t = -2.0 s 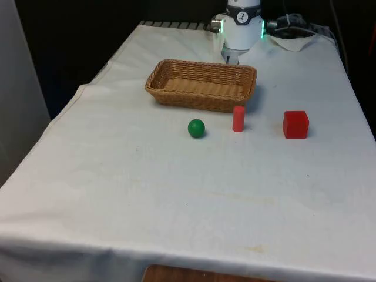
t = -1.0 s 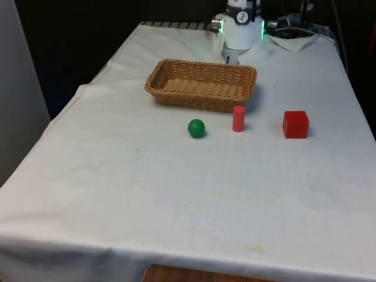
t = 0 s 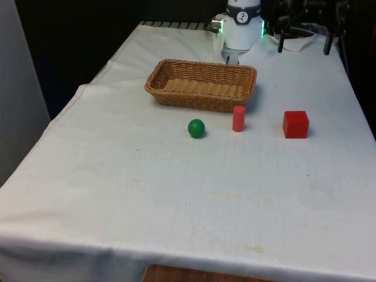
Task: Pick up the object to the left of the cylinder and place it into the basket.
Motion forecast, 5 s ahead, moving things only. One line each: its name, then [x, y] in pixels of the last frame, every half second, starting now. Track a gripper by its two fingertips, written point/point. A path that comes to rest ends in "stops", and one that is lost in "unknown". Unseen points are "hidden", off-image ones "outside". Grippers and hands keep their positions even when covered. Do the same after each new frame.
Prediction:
red cube: [295, 125] [295, 125] [295, 125] [295, 125] [295, 125] [295, 125] [295, 124] [295, 124] [294, 114] [288, 101] [282, 89]
black two-finger gripper: [280, 52]/[326, 55] [283, 70]/[328, 72] [285, 86]/[327, 87] [284, 99]/[325, 100] [282, 113]/[322, 115] [279, 123]/[317, 125] [275, 126]/[311, 127] [279, 127]/[308, 127] [280, 119]/[306, 118] [274, 106]/[300, 106] [268, 95]/[293, 95]

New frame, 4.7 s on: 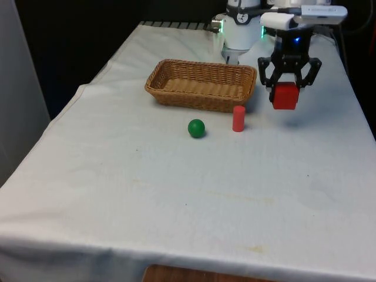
red cube: [286, 96] [279, 85] [272, 75] [266, 64] [257, 62] [253, 63] [244, 65] [234, 63] [224, 63] [212, 69] [201, 79]
black two-finger gripper: [271, 101]/[297, 102] [265, 91]/[291, 91] [258, 80]/[284, 80] [252, 70]/[277, 69] [245, 68]/[270, 68] [240, 69]/[264, 68] [232, 71]/[254, 70] [221, 68]/[244, 67] [212, 68]/[234, 67] [201, 74]/[222, 73] [190, 82]/[211, 82]

